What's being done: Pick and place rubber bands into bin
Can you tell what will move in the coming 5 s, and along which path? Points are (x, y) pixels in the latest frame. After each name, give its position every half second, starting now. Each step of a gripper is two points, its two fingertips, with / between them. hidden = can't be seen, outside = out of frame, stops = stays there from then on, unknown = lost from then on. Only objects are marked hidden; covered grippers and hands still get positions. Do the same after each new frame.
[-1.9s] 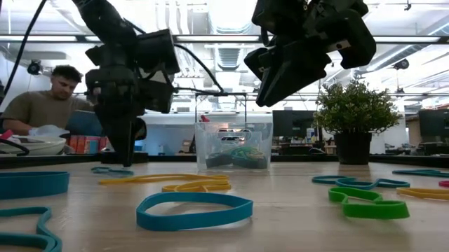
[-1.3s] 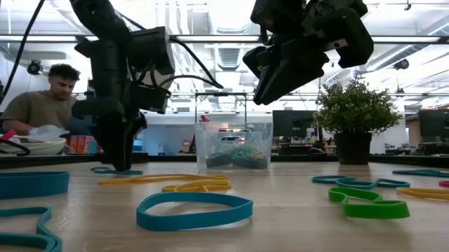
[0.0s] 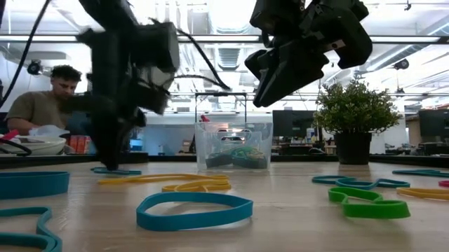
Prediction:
thin teal rubber band: (116, 171) (123, 171) (123, 171) (123, 171) (123, 171) (123, 171) (128, 167) (140, 157) (161, 113) (190, 72) (213, 91)
robot's left gripper: (112, 167)/(112, 167) (156, 112)/(156, 112) (136, 141)/(135, 142) (121, 155)/(114, 158) (111, 170)/(103, 172) (108, 173)/(104, 175) (108, 175)/(108, 175) (131, 156)/(131, 156) (169, 104)/(169, 104) (194, 63)/(194, 63) (218, 80)/(218, 80)
robot's right gripper: (263, 104)/(258, 105) (288, 127)/(283, 128) (303, 142)/(298, 143) stops

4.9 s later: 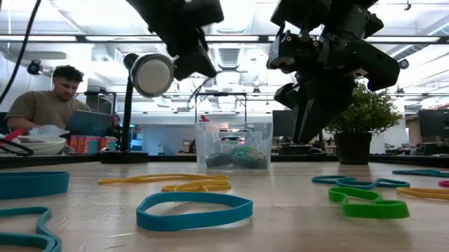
thin teal rubber band: (209, 85) (230, 112) (229, 120) (232, 149) (234, 153) stops
long blue rubber band: (360, 182) (360, 182) (360, 182) (360, 182) (360, 182) (360, 182) (360, 182) (360, 182) (360, 182) (360, 169) (313, 118)
robot's left gripper: (213, 75)/(213, 75) (226, 105)/(226, 105) (228, 111)/(228, 111) (229, 110)/(230, 114) (203, 94)/(203, 98) (176, 78)/(174, 79) (157, 104)/(155, 107) (156, 96)/(154, 98) stops
robot's right gripper: (302, 142)/(298, 143) (303, 142)/(298, 143) (302, 142)/(298, 143) (302, 142)/(298, 143) (307, 147)/(302, 147) (320, 152)/(314, 153) (333, 157)/(327, 157) (340, 189)/(334, 187) (342, 191)/(341, 191) (330, 153)/(330, 153) (297, 70)/(297, 70)

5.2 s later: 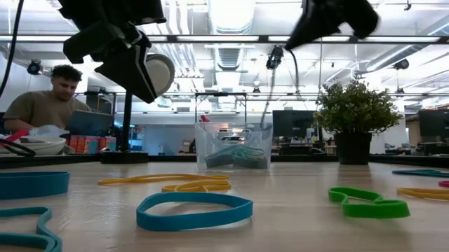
long blue rubber band: (281, 90) (255, 76) (250, 94) (234, 125) (234, 137) (236, 153) stops
wide blue rubber band: (33, 185) (33, 185) (33, 185) (33, 185) (33, 185) (33, 185) (33, 185) (33, 185) (33, 185) (34, 172) (161, 69)
robot's left gripper: (154, 97)/(152, 100) (152, 100)/(149, 103) (150, 101)/(147, 104) (150, 101)/(147, 104) (150, 101)/(147, 104) (152, 101)/(150, 103) (114, 108)/(104, 104) (75, 129)/(59, 127) (52, 185)/(34, 189) (61, 161)/(61, 161) (164, 54)/(164, 54)
robot's right gripper: (286, 49)/(286, 49) (257, 37)/(257, 37) (248, 57)/(248, 57) (236, 91)/(236, 91) (240, 116)/(240, 116) (238, 111)/(237, 108) (258, 100)/(253, 97) (287, 120)/(280, 116) (300, 134)/(292, 130) (299, 134)/(292, 130) (304, 140)/(300, 137)

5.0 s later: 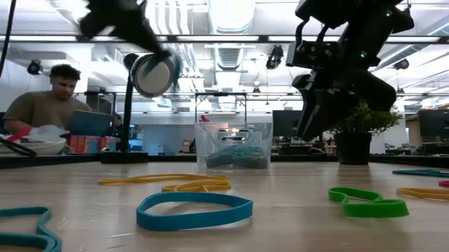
wide blue rubber band: (161, 69) (193, 48) (208, 89) (221, 115) (223, 131) (224, 143) (226, 152) stops
robot's left gripper: (164, 54)/(164, 54) (195, 25)/(195, 25) (213, 63)/(213, 63) (228, 99)/(228, 99) (233, 110)/(234, 110) (233, 96)/(236, 101) (210, 63)/(210, 65) (188, 75)/(185, 79) stops
robot's right gripper: (304, 140)/(300, 137) (314, 150)/(310, 147) (313, 150)/(310, 147) (314, 151)/(311, 149) (315, 151)/(311, 149) (315, 151)/(311, 149) (373, 167)/(369, 165) (402, 145)/(397, 144) (404, 161)/(398, 160) (414, 175)/(405, 172) (407, 178)/(406, 177)

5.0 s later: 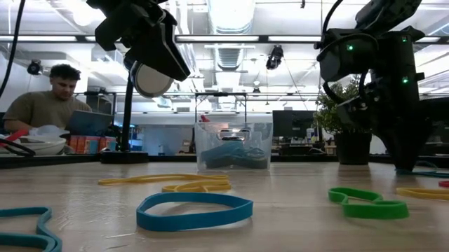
thin teal rubber band: (422, 170) (388, 157) (337, 121) (279, 80) (252, 87) (248, 122) (246, 146) stops
robot's left gripper: (187, 74)/(184, 79) (186, 76)/(183, 81) (184, 79)/(181, 84) (184, 79)/(181, 84) (182, 82)/(178, 87) (177, 87)/(173, 92) (176, 87)/(173, 92) (171, 94)/(165, 96) (179, 117)/(172, 117) (186, 158)/(182, 163) (188, 181)/(185, 185)
robot's right gripper: (407, 178)/(406, 177) (385, 163)/(385, 163) (334, 99)/(334, 99) (275, 53)/(275, 53) (251, 79)/(251, 79) (241, 124)/(241, 124) (240, 132)/(240, 130) (249, 93)/(248, 90) (295, 60)/(291, 61) (335, 71)/(328, 73) (339, 74)/(333, 76)

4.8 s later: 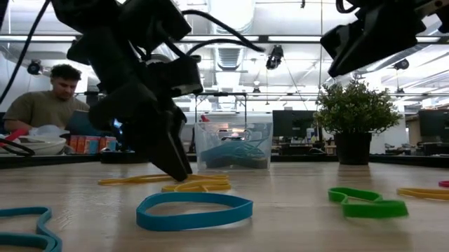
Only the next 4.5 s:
long yellow rubber band: (163, 179) (164, 179) (185, 150) (207, 120) (218, 108) (222, 106) (226, 105) (227, 141) (230, 149) (230, 149)
robot's left gripper: (187, 176)/(183, 180) (187, 184)/(186, 185) (180, 174)/(180, 174) (201, 97)/(201, 97) (225, 49)/(225, 49) (226, 61)/(226, 61) (226, 69)/(226, 69) (222, 81)/(223, 82) (217, 79)/(219, 83) (204, 75)/(204, 80)
robot's right gripper: (339, 73)/(332, 75) (339, 74)/(333, 76) (339, 75)/(334, 77) (339, 76)/(334, 78) (340, 76)/(334, 78) (337, 78)/(332, 79) (337, 78)/(332, 79) (337, 78)/(332, 79) (355, 100)/(350, 101) outside

